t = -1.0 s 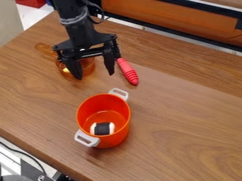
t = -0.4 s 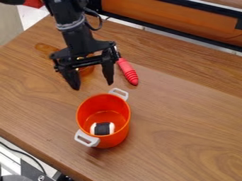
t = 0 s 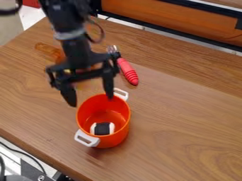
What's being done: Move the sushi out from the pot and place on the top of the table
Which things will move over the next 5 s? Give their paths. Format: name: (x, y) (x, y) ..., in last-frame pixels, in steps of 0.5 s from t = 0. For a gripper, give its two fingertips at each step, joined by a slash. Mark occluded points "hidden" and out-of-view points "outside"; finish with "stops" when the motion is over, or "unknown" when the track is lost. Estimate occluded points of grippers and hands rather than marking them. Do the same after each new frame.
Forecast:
black and white sushi roll: (102, 130) (102, 130) (102, 130) (103, 130) (105, 129) (104, 127) (107, 116) (98, 97) (97, 77) (125, 65) (151, 60)
black robot gripper: (74, 106)/(110, 99) (87, 120)/(120, 114) (88, 124)/(123, 118) (88, 129)/(122, 123) (87, 133)/(121, 127) (91, 130)/(117, 127) (94, 116)/(120, 113) (85, 98)/(110, 93) (84, 79)/(108, 72) (114, 69)/(134, 60) (141, 63)/(159, 56)

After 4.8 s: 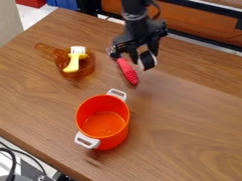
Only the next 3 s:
black and white sushi roll: (147, 60) (155, 60) (154, 64) stops
black robot gripper: (137, 64)/(155, 57) (145, 64)/(163, 58) (142, 70)/(166, 64) (140, 69)/(166, 61) (136, 63)/(164, 54) (127, 66)/(158, 61) (123, 73)/(158, 73)

